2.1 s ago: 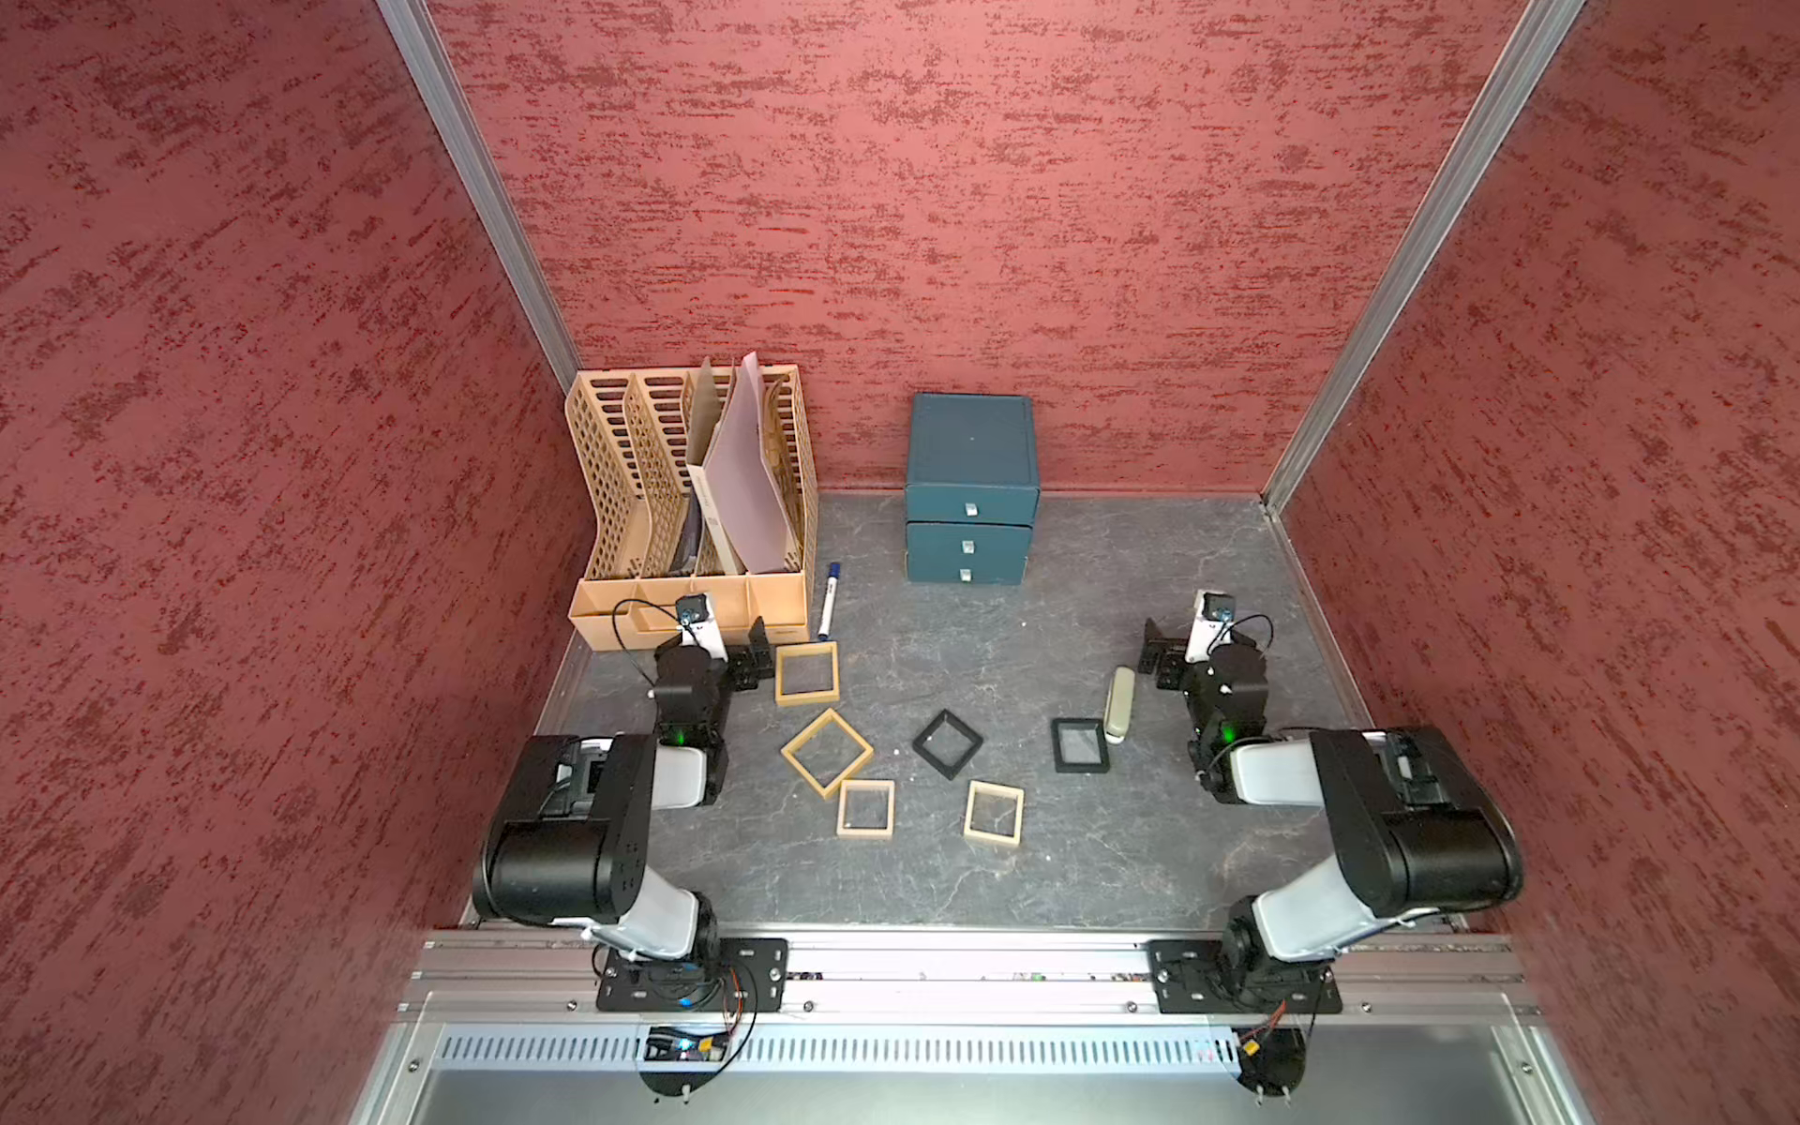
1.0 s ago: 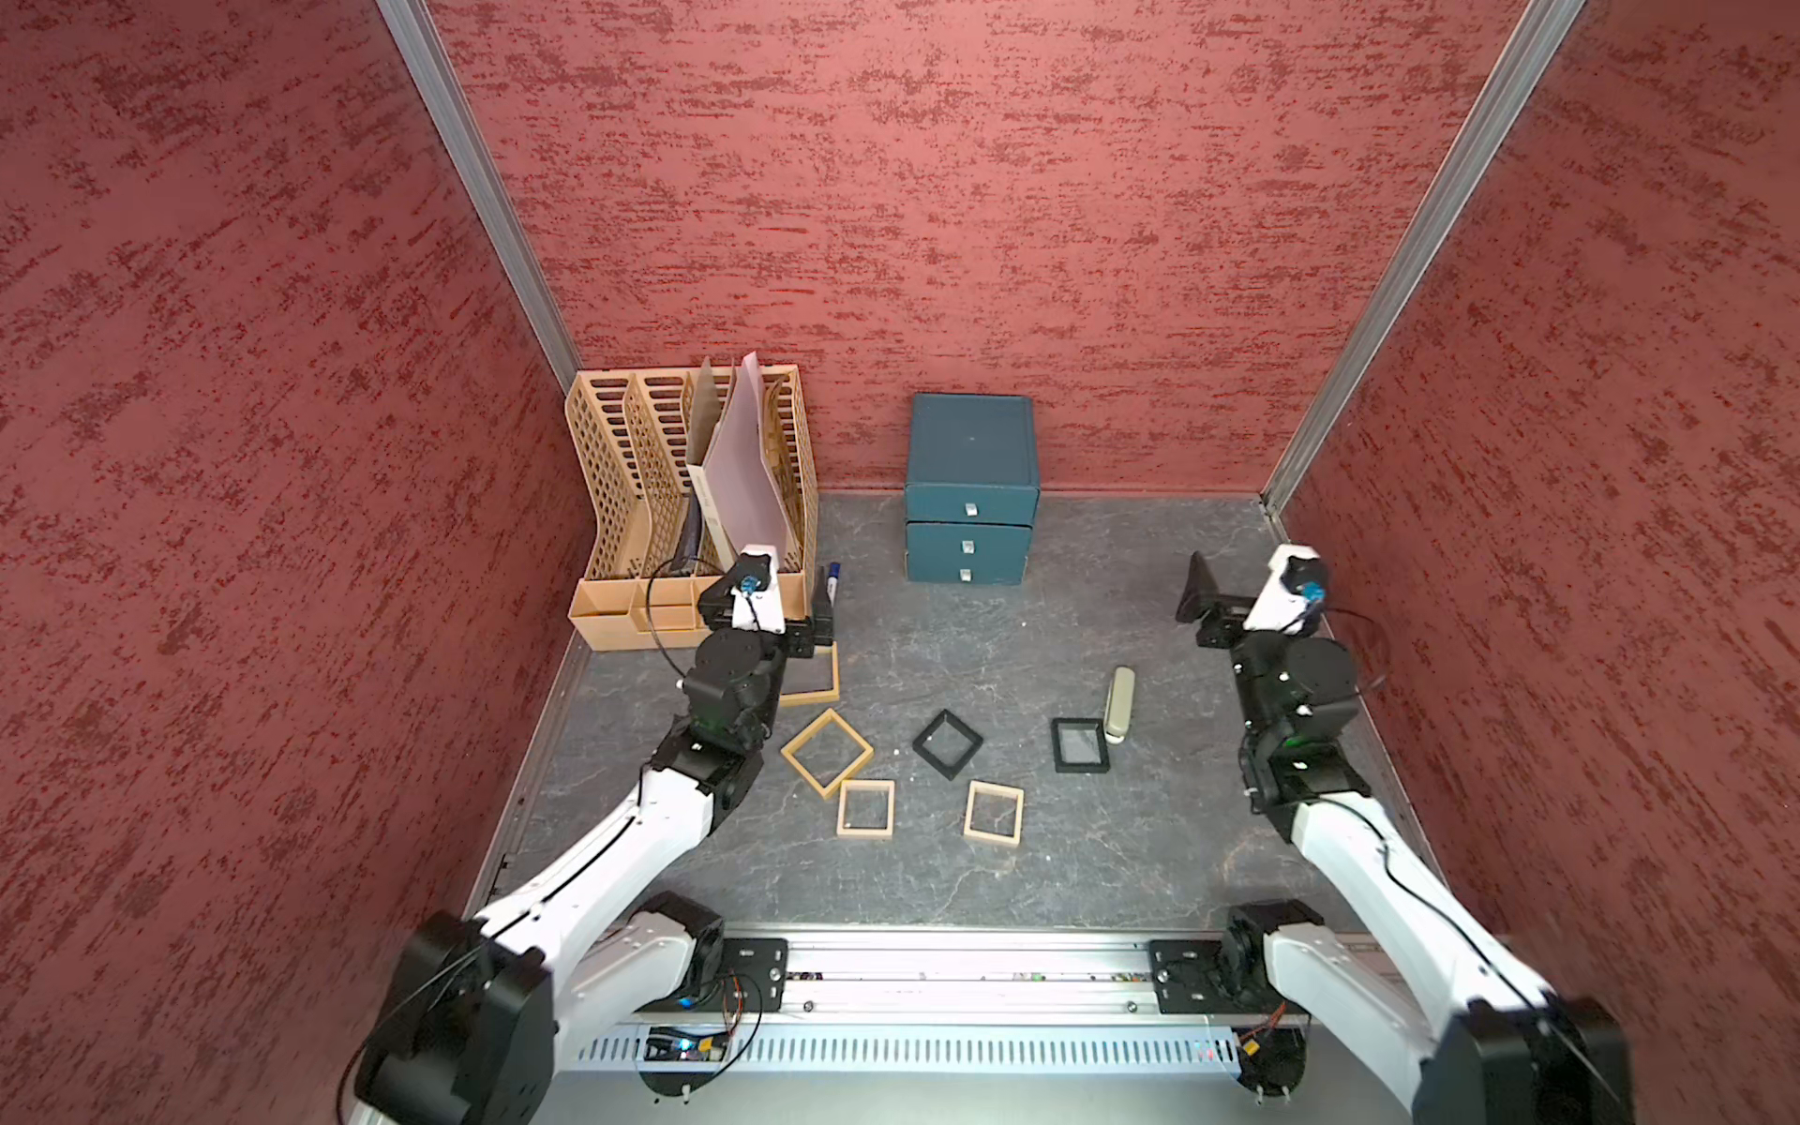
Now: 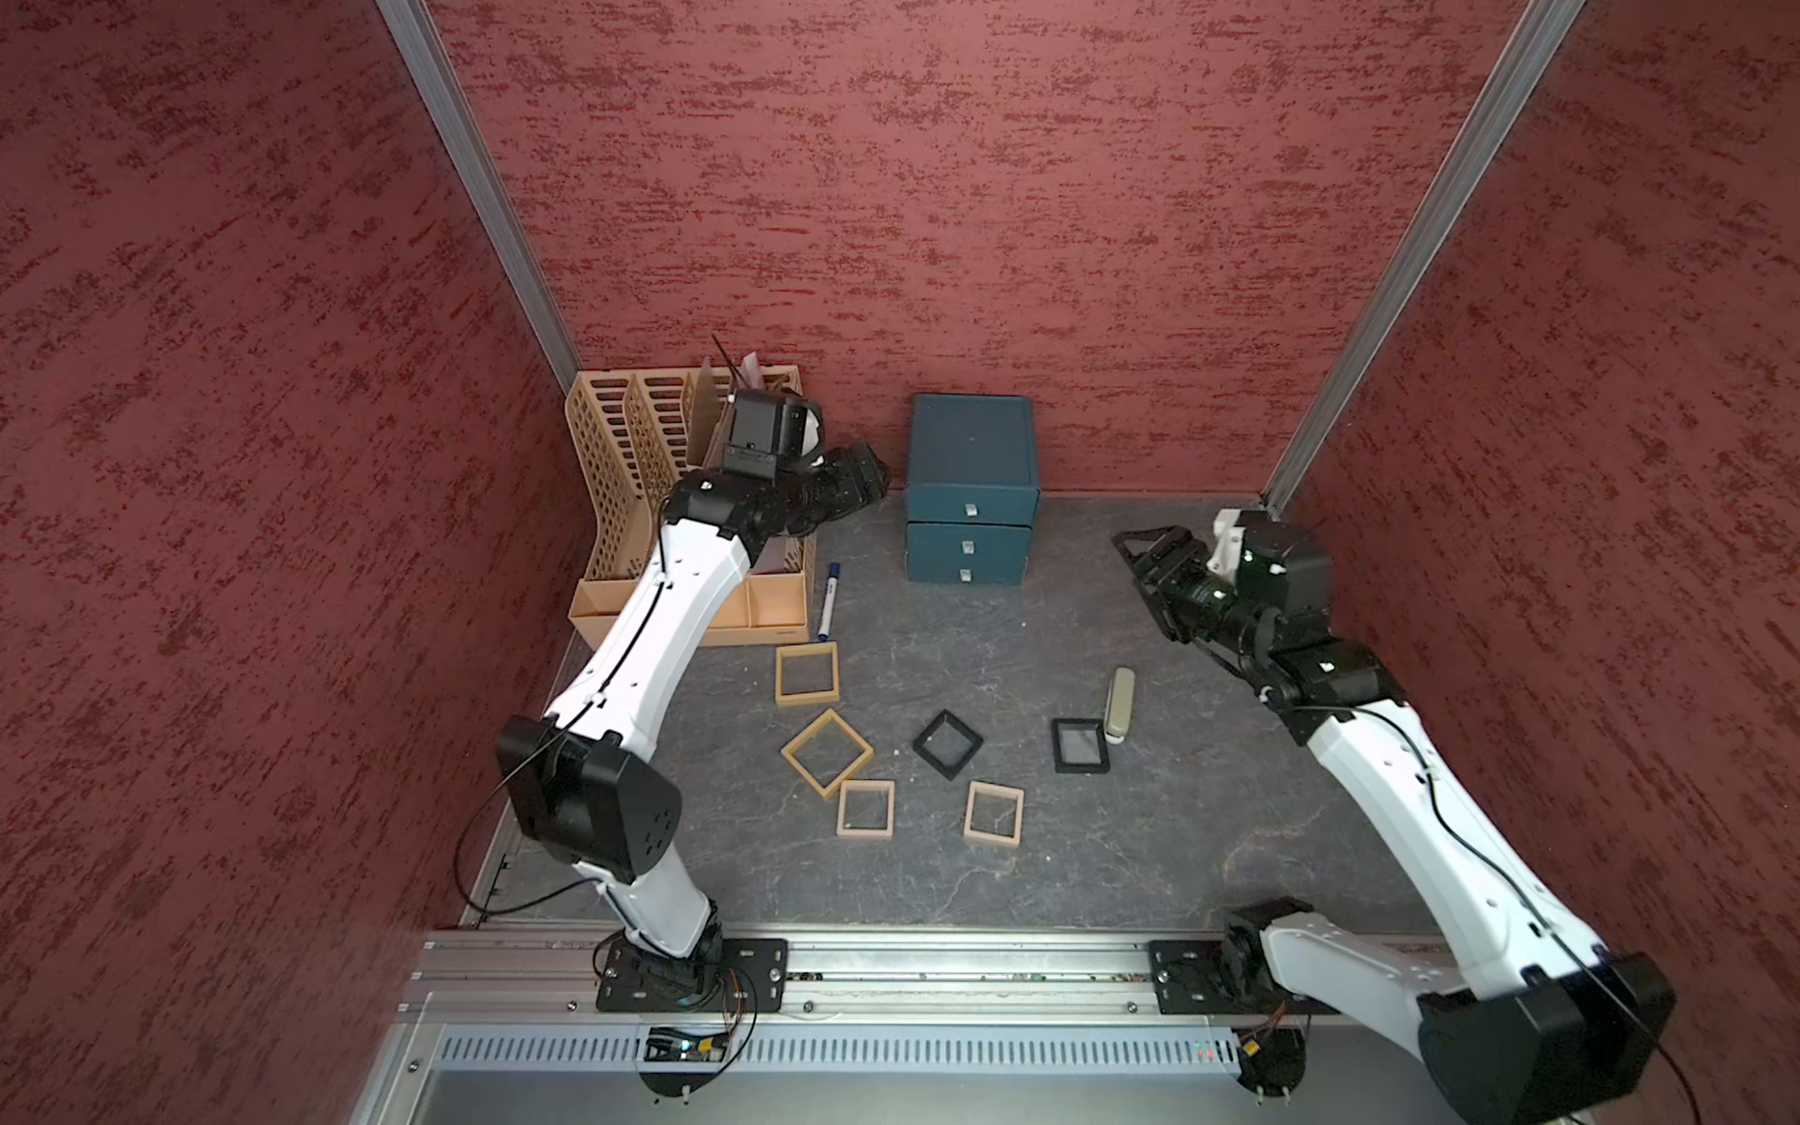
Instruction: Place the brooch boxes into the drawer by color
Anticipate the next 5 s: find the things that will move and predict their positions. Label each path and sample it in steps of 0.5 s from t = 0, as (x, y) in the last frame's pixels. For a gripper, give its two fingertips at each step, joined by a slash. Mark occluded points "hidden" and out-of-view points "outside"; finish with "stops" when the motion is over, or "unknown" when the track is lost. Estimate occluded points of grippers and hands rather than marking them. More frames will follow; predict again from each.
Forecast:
teal top drawer: (970, 467) (970, 467) (970, 467) (970, 467) (970, 467) (970, 467) (970, 467) (971, 471) (973, 487) (972, 510) (970, 529)
robot's left gripper: (838, 500)/(890, 474) (883, 491)/(920, 473) (887, 486)/(922, 470) stops
robot's right gripper: (1112, 538)/(1131, 578) (1017, 541)/(1026, 570) (994, 543)/(1000, 570) (980, 545)/(982, 566) (974, 500)/(974, 519) (969, 503)/(967, 520) (973, 502)/(972, 511) (975, 504)/(974, 505) (975, 527)/(975, 528) (966, 549)/(966, 550) (966, 575)/(966, 576)

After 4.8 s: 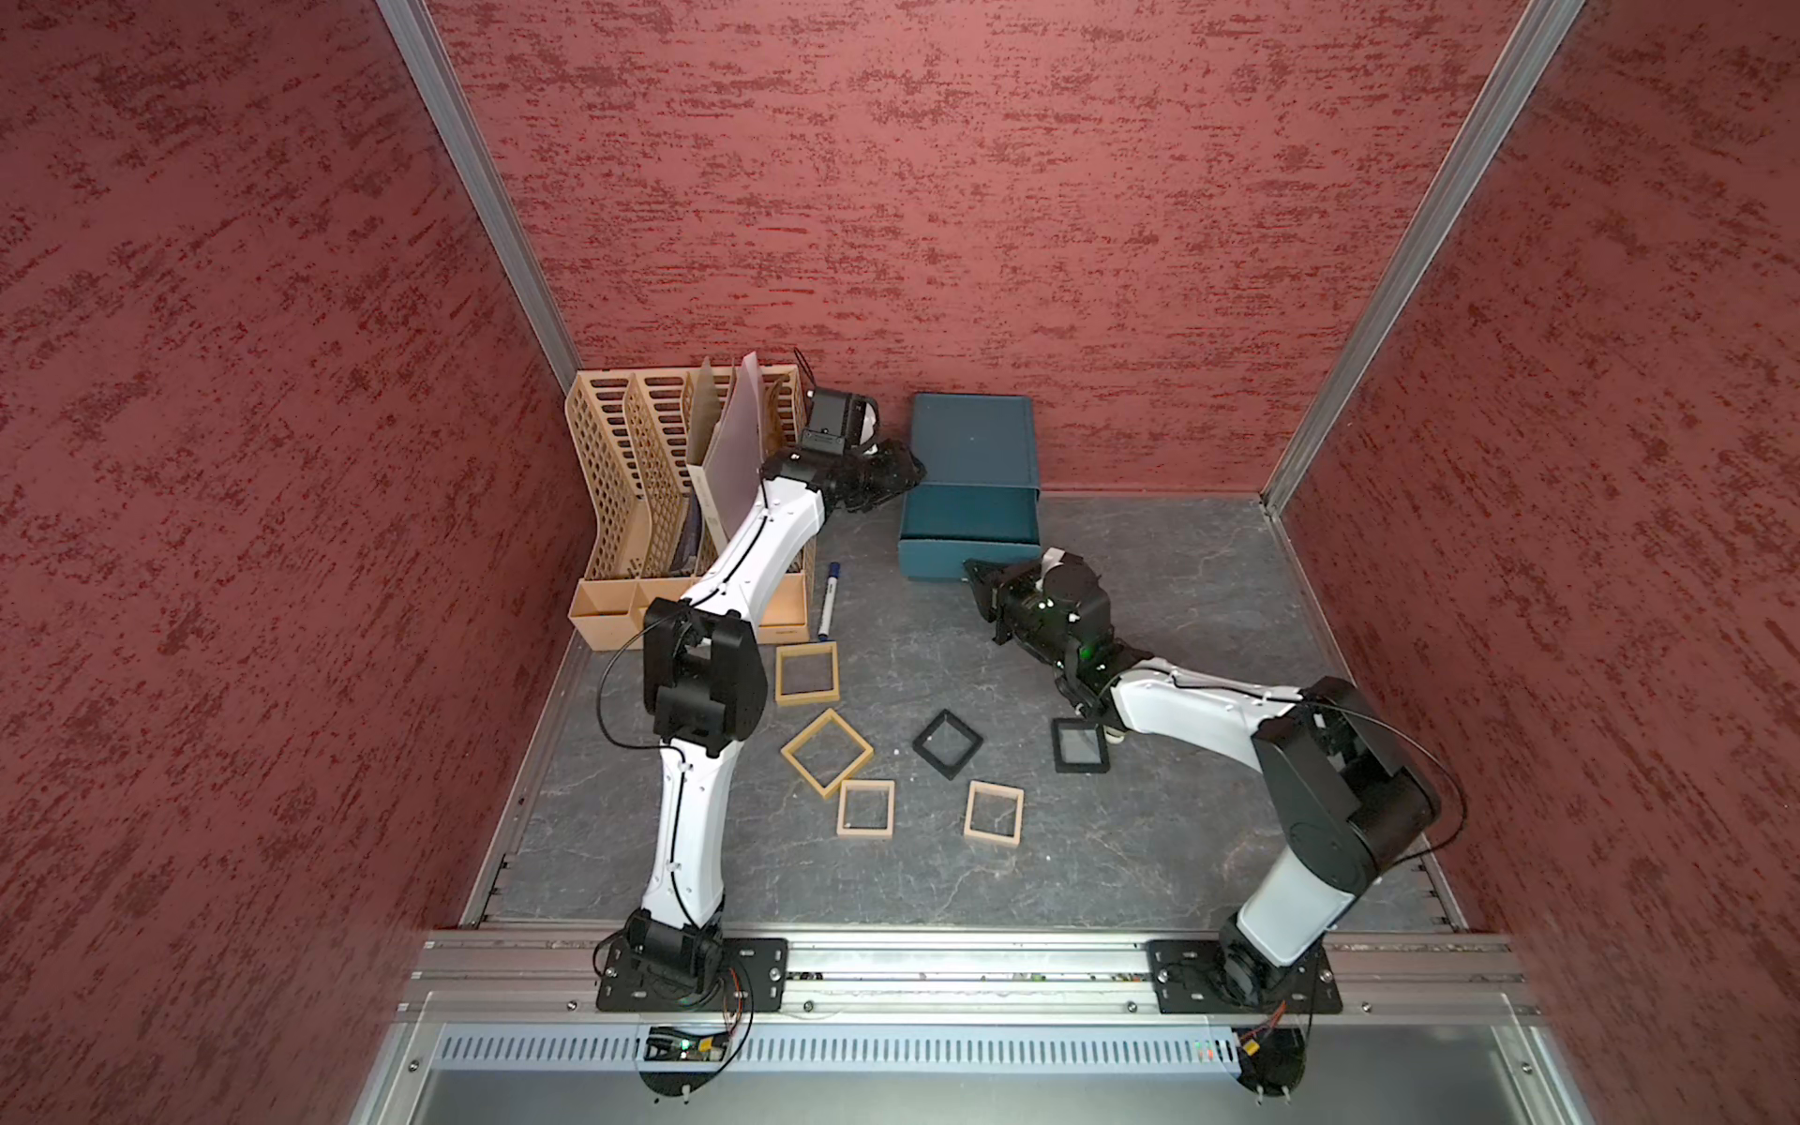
robot's left gripper: (897, 484)/(925, 470) (897, 484)/(925, 470) (897, 485)/(925, 470) (878, 484)/(919, 465) (809, 504)/(867, 483) (763, 621)/(806, 606) (754, 685)/(786, 671) (761, 680)/(782, 670) (768, 679)/(784, 672) stops
robot's right gripper: (967, 565)/(967, 566) (966, 585)/(966, 586) (967, 590)/(968, 596) (978, 566)/(979, 606) (1007, 589)/(1021, 631) (1027, 623)/(1055, 646) (1044, 641)/(1074, 654) stops

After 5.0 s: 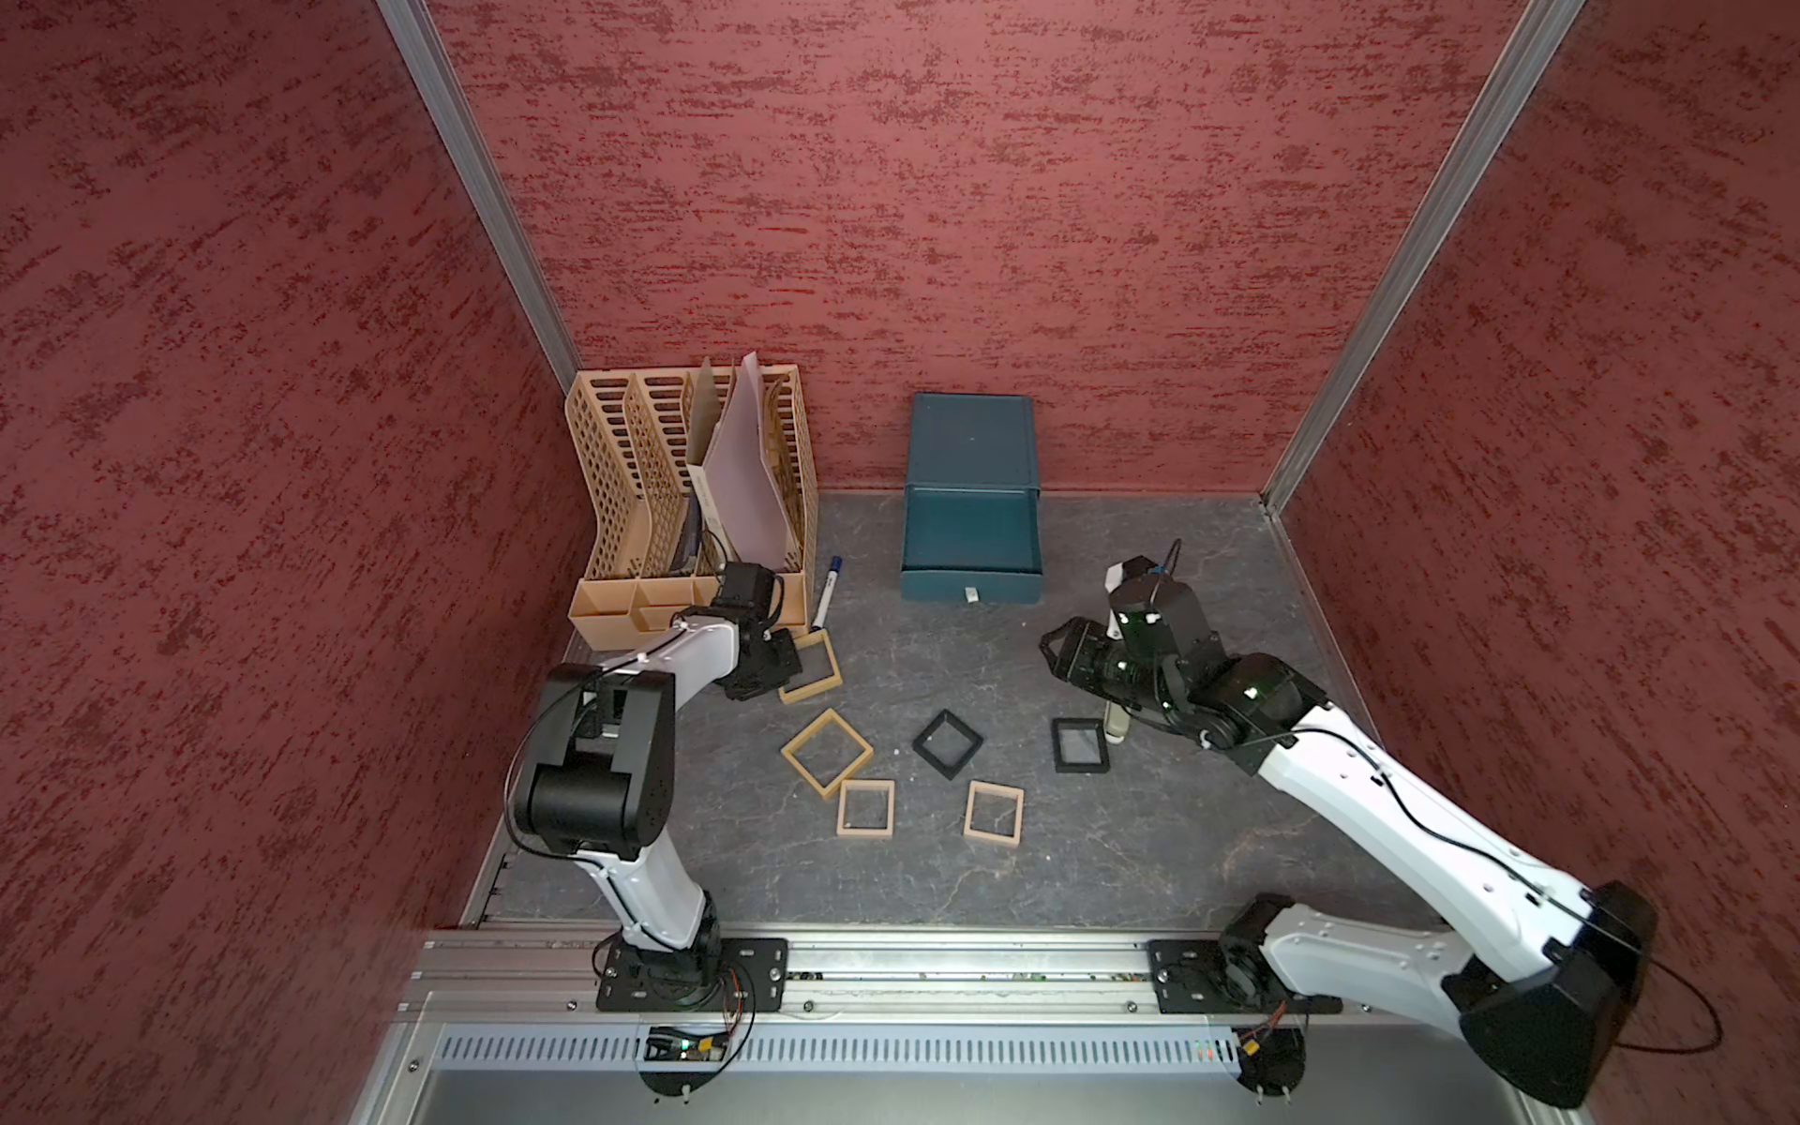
yellow square brooch box: (804, 667) (830, 669) (859, 580) (898, 505) (948, 506) (958, 517) (957, 525) (958, 533) stops
robot's left gripper: (778, 679)/(782, 677) (797, 680)/(801, 679) (806, 584)/(811, 582) (864, 511)/(868, 510) (924, 506)/(928, 505) (926, 520)/(931, 520) (929, 523)/(933, 523) (931, 529)/(936, 529) (930, 529)/(938, 529) (926, 505)/(943, 504) (854, 462)/(875, 456)

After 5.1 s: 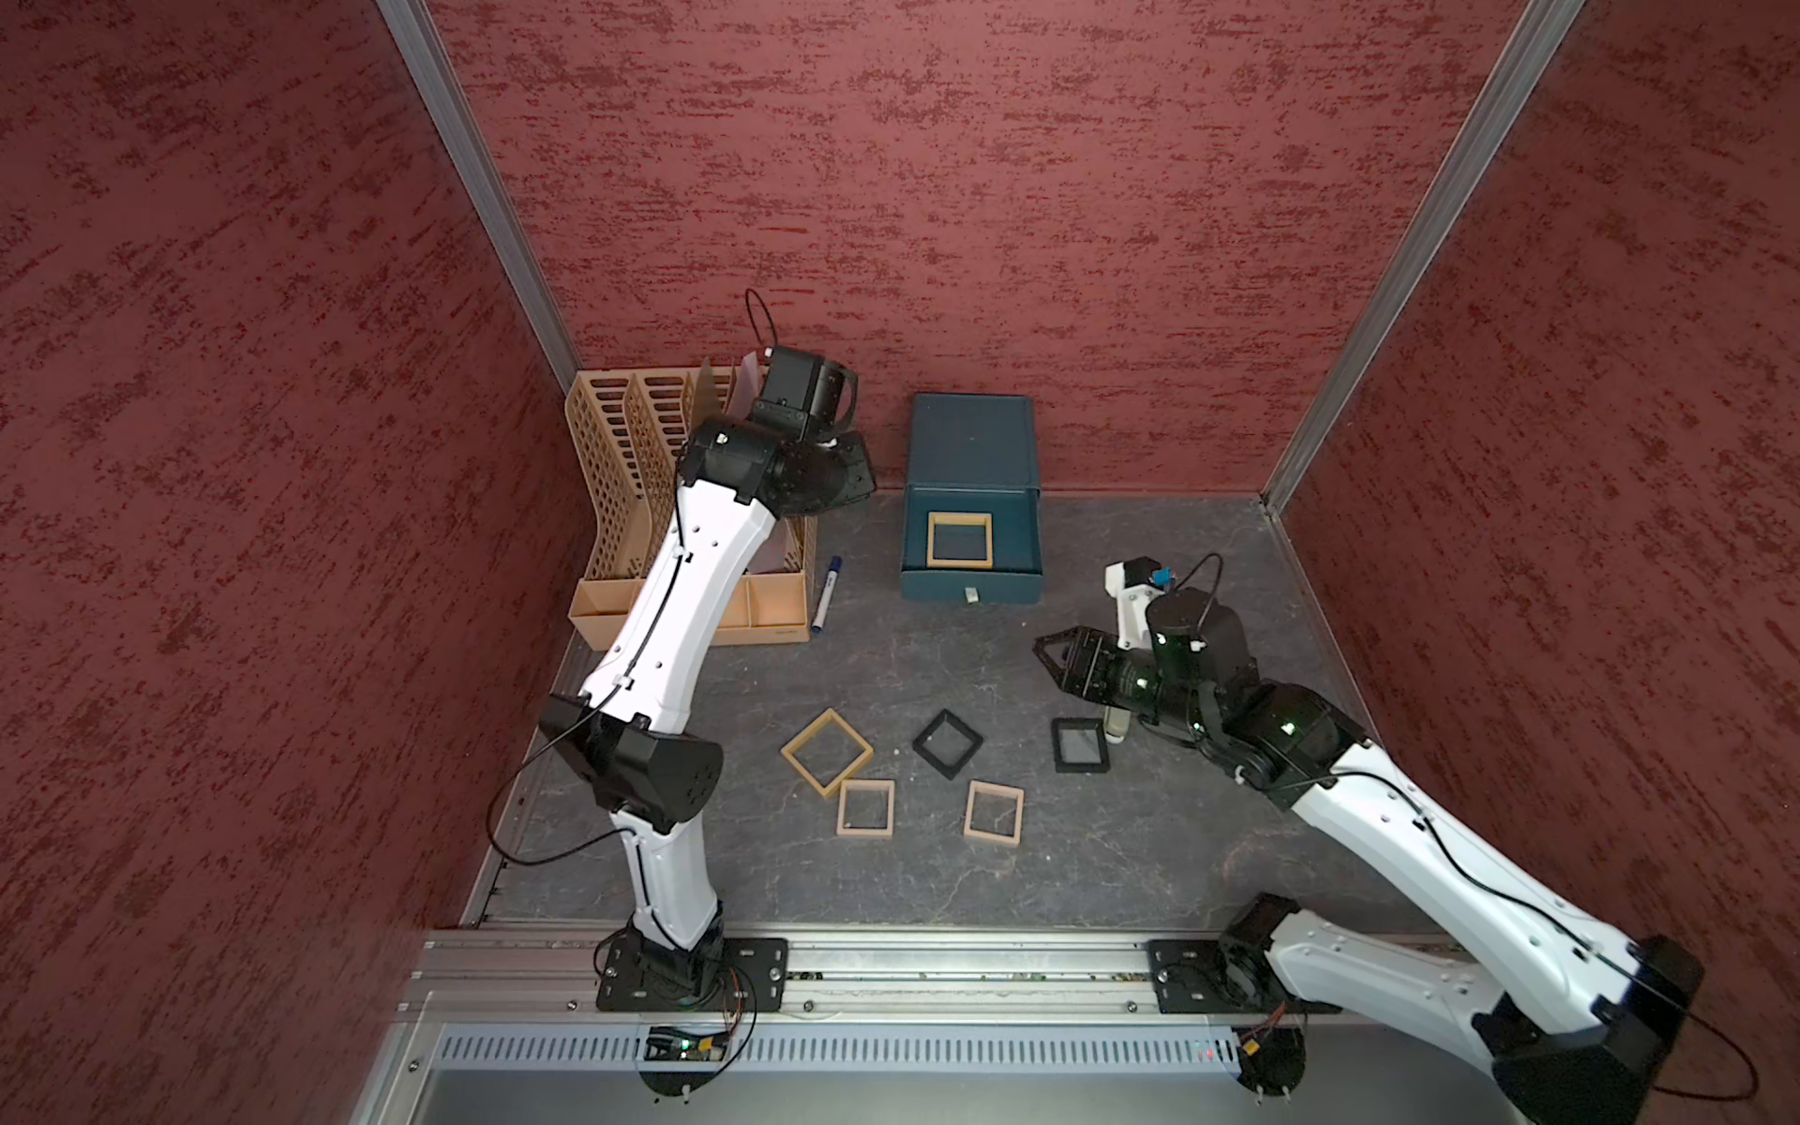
robot's left gripper: (842, 484)/(862, 478) (782, 597)/(796, 590) (777, 680)/(803, 665) (782, 766)/(807, 747) (793, 767)/(816, 745) (797, 781)/(815, 760) (796, 786)/(812, 768) (802, 781)/(815, 766) (803, 784)/(811, 776) (801, 786)/(805, 782) (798, 739)/(803, 736)

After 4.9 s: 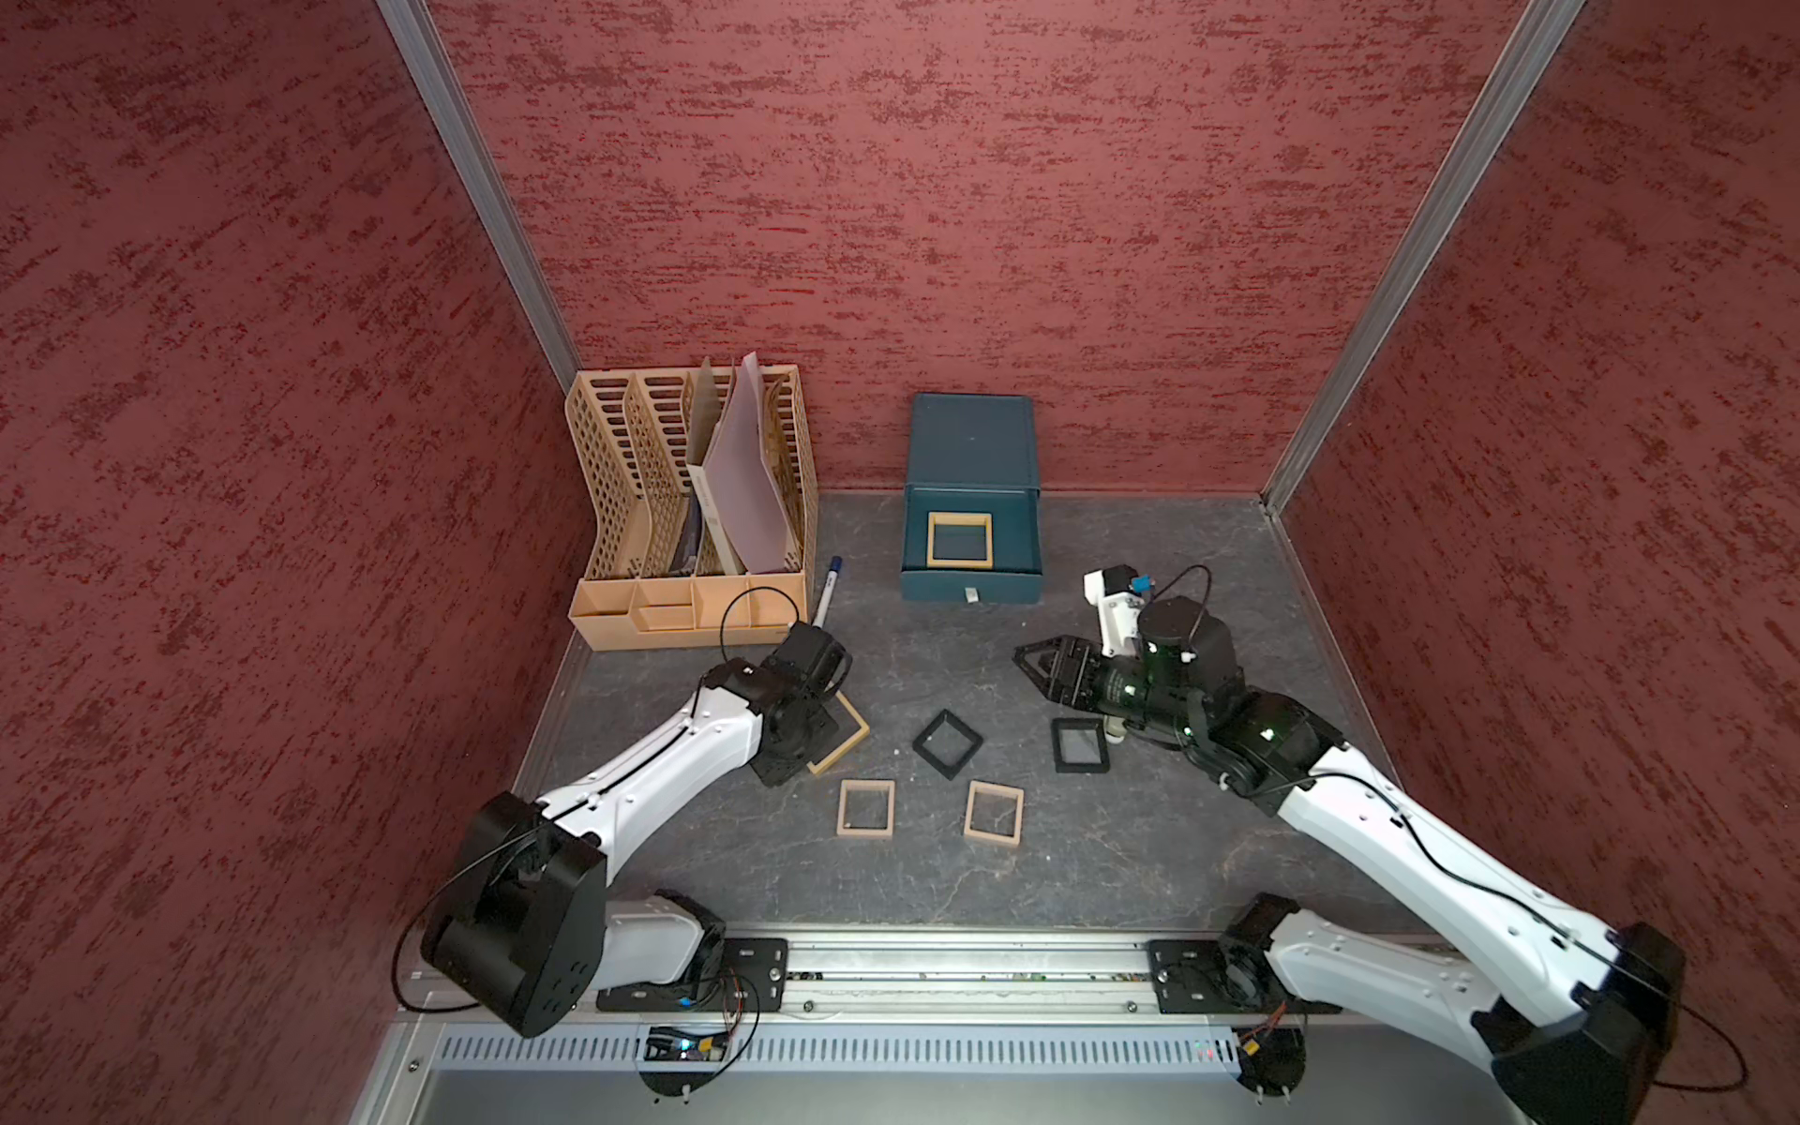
yellow square brooch box: (824, 734) (842, 648) (868, 579) (897, 549) (924, 536) (951, 523) stops
robot's left gripper: (798, 755)/(803, 751) (809, 655)/(815, 653) (830, 586)/(836, 585) (884, 542)/(890, 541) (916, 533)/(921, 532) (930, 529)/(935, 529) stops
robot's right gripper: (1011, 658)/(1035, 663) (1012, 659)/(1036, 665) (1012, 658)/(1037, 664) (1039, 659)/(1063, 663) (1116, 644)/(1150, 642) (1152, 653)/(1186, 649) (1140, 658)/(1173, 655) (1133, 660)/(1165, 658) (1128, 659)/(1161, 658) stops

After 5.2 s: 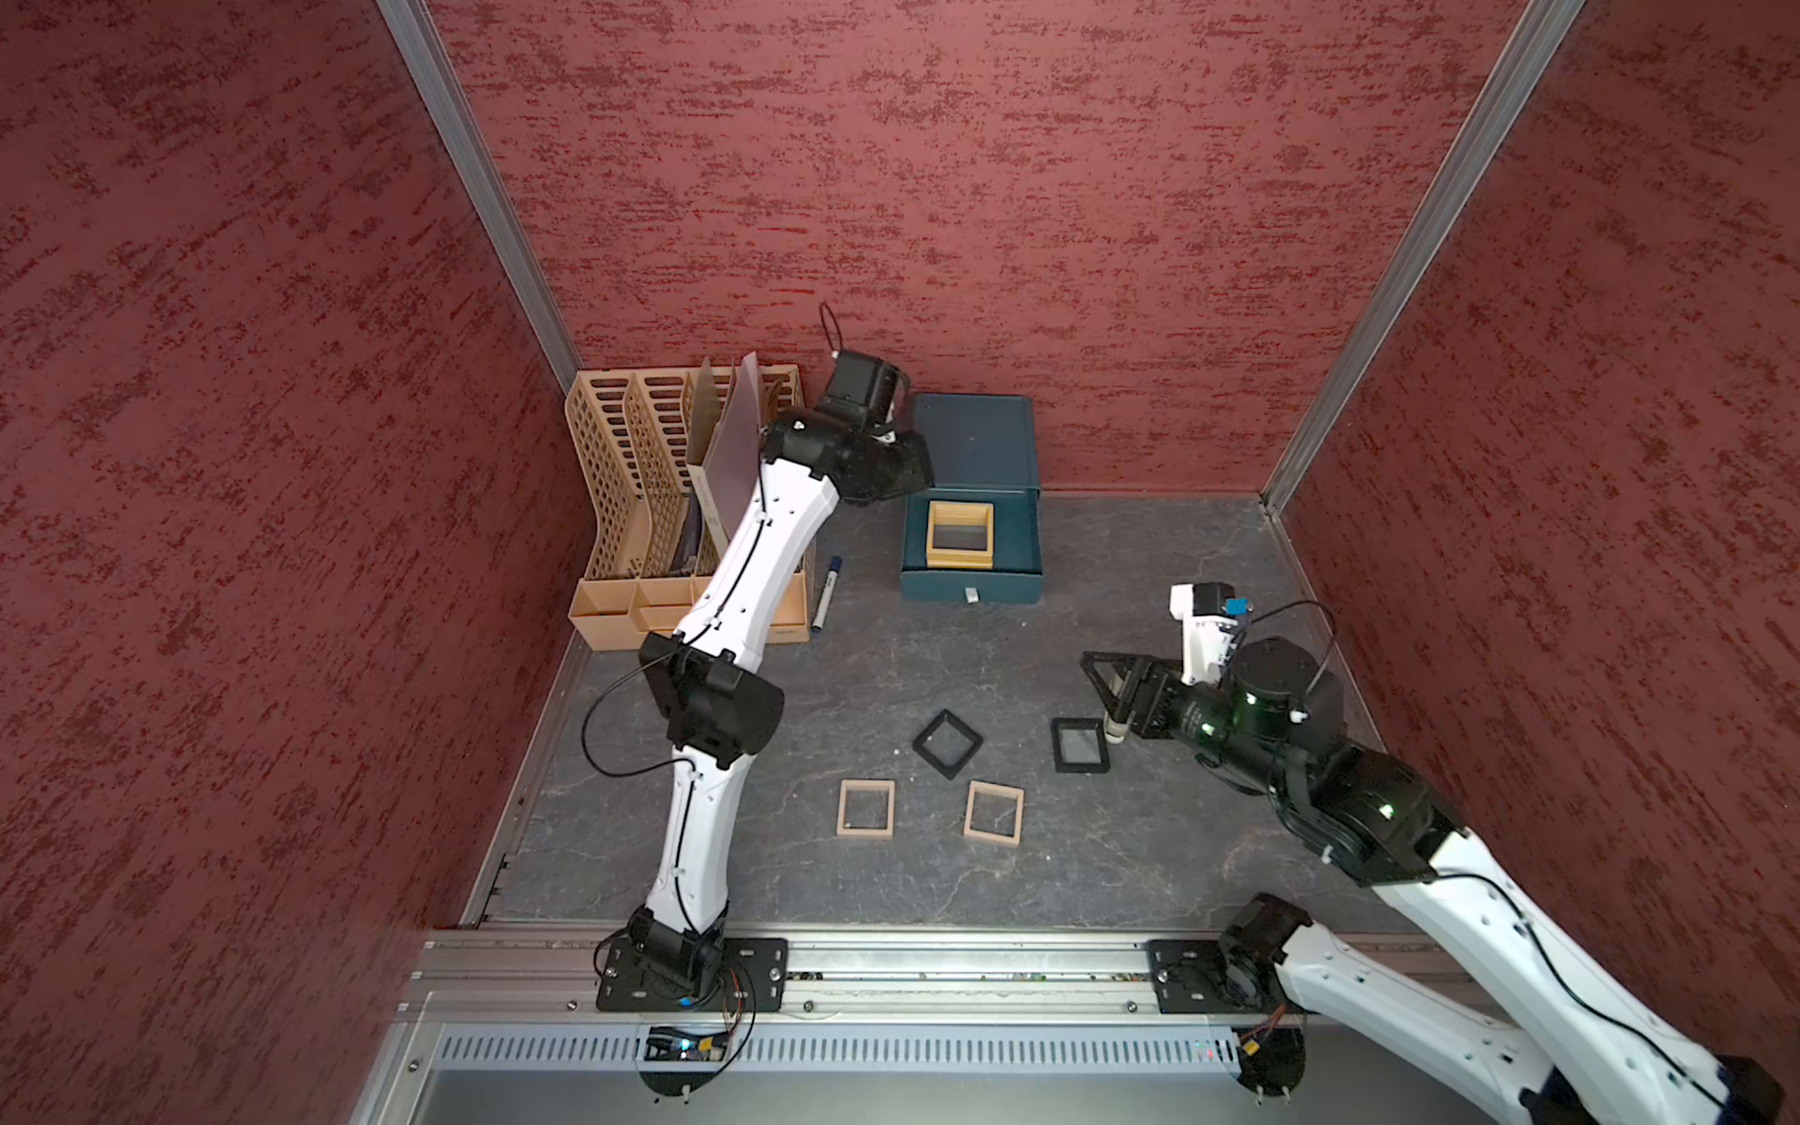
teal top drawer: (970, 543) (970, 543) (970, 543) (970, 543) (970, 543) (970, 543) (970, 543) (974, 533) (975, 513) (973, 487) (973, 472)
yellow square brooch box: (959, 540) (959, 540) (959, 540) (959, 540) (959, 540) (959, 540) (959, 540) (962, 529) (961, 509) (959, 495) hidden
yellow square brooch box: (959, 529) (959, 529) (959, 529) (959, 529) (959, 529) (959, 529) (959, 529) (962, 519) (961, 499) (959, 484) hidden
robot's right gripper: (1079, 663)/(1110, 665) (1027, 645)/(1051, 657) (1018, 648)/(1039, 664) (987, 637)/(1004, 656) (967, 618)/(972, 638) (963, 595)/(964, 611) (967, 592)/(967, 597) (971, 582)/(971, 584) (970, 557)/(970, 559) (966, 527)/(966, 528) (969, 511)/(969, 512)

